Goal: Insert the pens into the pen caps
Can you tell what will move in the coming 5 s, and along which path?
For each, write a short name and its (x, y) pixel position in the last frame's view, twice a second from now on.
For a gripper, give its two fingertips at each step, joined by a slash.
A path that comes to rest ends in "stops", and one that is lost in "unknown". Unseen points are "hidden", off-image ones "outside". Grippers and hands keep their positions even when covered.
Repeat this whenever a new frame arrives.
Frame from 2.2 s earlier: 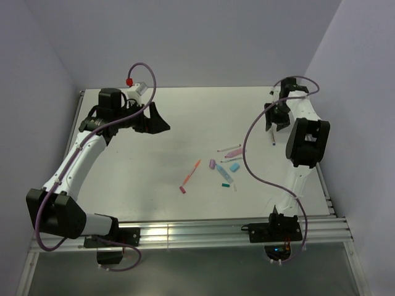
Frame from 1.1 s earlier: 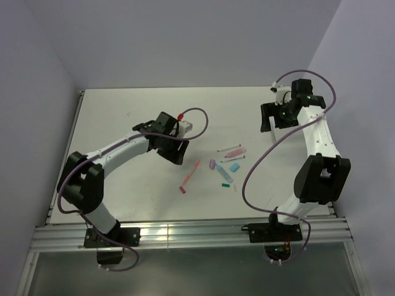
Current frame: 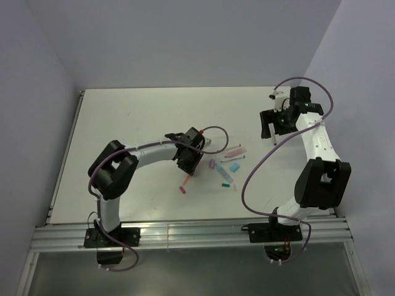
orange pen: (191, 173) (197, 166) (208, 141) (207, 137) (205, 135) (204, 134) (202, 133) (194, 133) (177, 133) (164, 131) (160, 128)
robot's left gripper: (189, 173)/(192, 174) (196, 162)/(196, 162) (209, 137)/(209, 137) (204, 135)/(204, 135) (204, 135)/(204, 135) (204, 134)/(204, 135) (207, 139)/(208, 140) (205, 142)/(205, 142) (178, 143)/(179, 143) (170, 139)/(171, 140) (166, 136)/(167, 137)
robot's right gripper: (263, 137)/(280, 133) (256, 132)/(272, 130) (221, 116)/(230, 112) (215, 116)/(222, 111) (204, 116)/(205, 116) (201, 116)/(201, 116) (200, 116)/(200, 116) (202, 119)/(205, 118) (239, 158)/(242, 157) (240, 182)/(244, 179) (234, 187)/(239, 183)

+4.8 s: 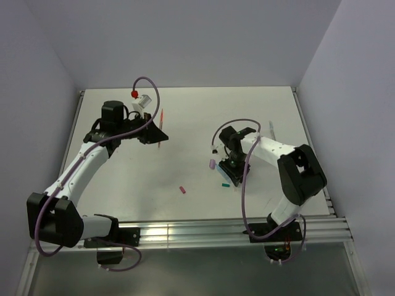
orange pen: (160, 129) (159, 126) (157, 126) (156, 124) (161, 122) (179, 128) (187, 131) stops
small clear pen cap: (235, 187) (235, 187) hidden hidden (218, 121) (200, 96) (193, 97) (192, 100) (190, 103) stops
robot's left gripper: (167, 137)/(168, 137) (166, 135)/(166, 135) (163, 133)/(164, 133) (162, 133)/(163, 133) (166, 130)/(166, 130) (193, 142)/(193, 143) stops
robot's right gripper: (236, 186)/(240, 182) (233, 188)/(238, 185) (235, 188)/(236, 187) (236, 180)/(236, 180) (218, 110)/(218, 110) (195, 96)/(195, 96) (193, 96)/(193, 96) (192, 100)/(192, 100) (189, 104)/(189, 104) stops

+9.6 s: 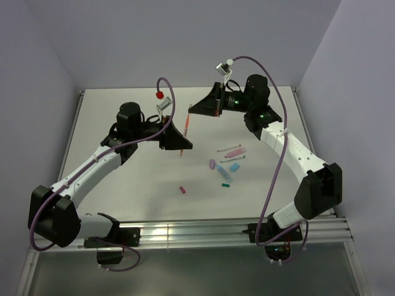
orange pen: (185, 135) (185, 135) (185, 136) (185, 136) (185, 136) (185, 136) (184, 136) (183, 137) (182, 132) (180, 122) (178, 112)
small clear pen cap: (189, 110) (189, 108) (189, 107) (189, 106) (189, 107) (189, 108) (188, 111) (187, 115) (185, 112) (181, 103) (178, 93)
robot's left gripper: (192, 145)/(192, 146) (192, 145)/(192, 146) (192, 145)/(192, 146) (192, 147)/(192, 147) (192, 147)/(192, 147) (192, 146)/(192, 147) (192, 147)/(192, 147) (190, 146)/(190, 147) (189, 143)/(189, 144) (189, 128)/(189, 128) (187, 122)/(187, 123)
robot's right gripper: (189, 110)/(189, 110) (189, 110)/(189, 110) (189, 110)/(189, 110) (188, 107)/(188, 107) (188, 107)/(188, 107) (188, 109)/(188, 109) (186, 112)/(186, 112) (186, 116)/(186, 116) (184, 115)/(184, 115) (180, 99)/(180, 99) (176, 101)/(180, 95)

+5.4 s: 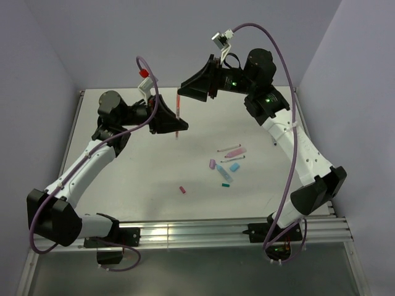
robot's right gripper: (178, 90)/(181, 85) (175, 88)/(176, 86) (175, 89)/(175, 89) (175, 90)/(175, 90) (175, 93)/(175, 93) (174, 93)/(174, 93) (173, 93)/(173, 93) (171, 104)/(172, 103) (170, 98)/(172, 95) (169, 92)/(169, 92) (170, 94)/(170, 94)

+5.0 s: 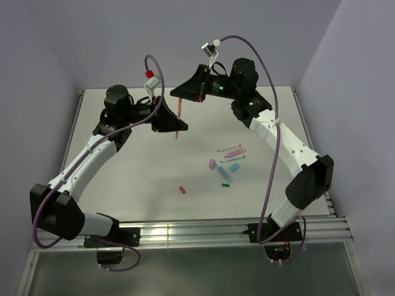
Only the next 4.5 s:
orange pen: (178, 116) (177, 111) (177, 109) (172, 103) (188, 101) (229, 112) (263, 126) (268, 132) (266, 136) (265, 136)
small clear pen cap: (180, 96) (179, 91) (178, 90) (172, 83) (189, 82) (229, 97) (261, 114) hidden hidden hidden
robot's left gripper: (187, 125)/(187, 126) (185, 121)/(186, 121) (184, 119)/(184, 119) (182, 110)/(182, 110) (181, 109)/(181, 111) (159, 97)/(171, 102) (153, 103)/(168, 106) (149, 103)/(165, 105) stops
robot's right gripper: (170, 94)/(170, 94) (169, 90)/(169, 90) (167, 88)/(168, 88) (166, 99)/(169, 97) (169, 98)/(169, 98) (225, 106)/(225, 106) (264, 128)/(265, 128) (265, 130)/(266, 130) (263, 132)/(264, 132) (262, 133)/(264, 133)

